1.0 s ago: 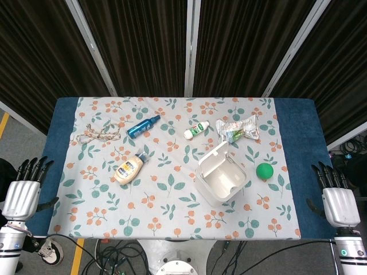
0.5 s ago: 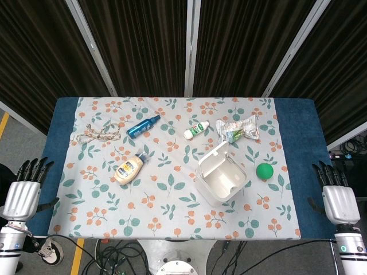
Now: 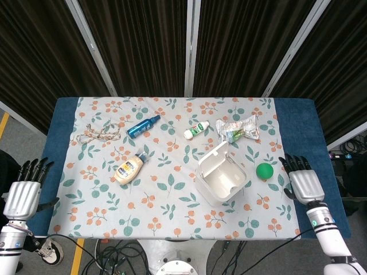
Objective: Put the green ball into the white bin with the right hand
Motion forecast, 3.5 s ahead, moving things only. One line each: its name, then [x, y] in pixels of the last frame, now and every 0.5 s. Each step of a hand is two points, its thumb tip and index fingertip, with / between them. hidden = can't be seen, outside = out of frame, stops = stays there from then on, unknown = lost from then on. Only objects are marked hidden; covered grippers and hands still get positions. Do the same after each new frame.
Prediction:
green ball: [264, 171] [264, 171] [264, 171] [266, 171] [266, 166] [244, 170] [225, 176] [217, 172]
right robot hand: [285, 189]/[279, 158] [268, 184]/[261, 155] [264, 183]/[256, 156] [265, 181]/[259, 160] [265, 175]/[259, 156] [245, 180]/[235, 161] [231, 187]/[219, 166] [243, 186]/[229, 156]

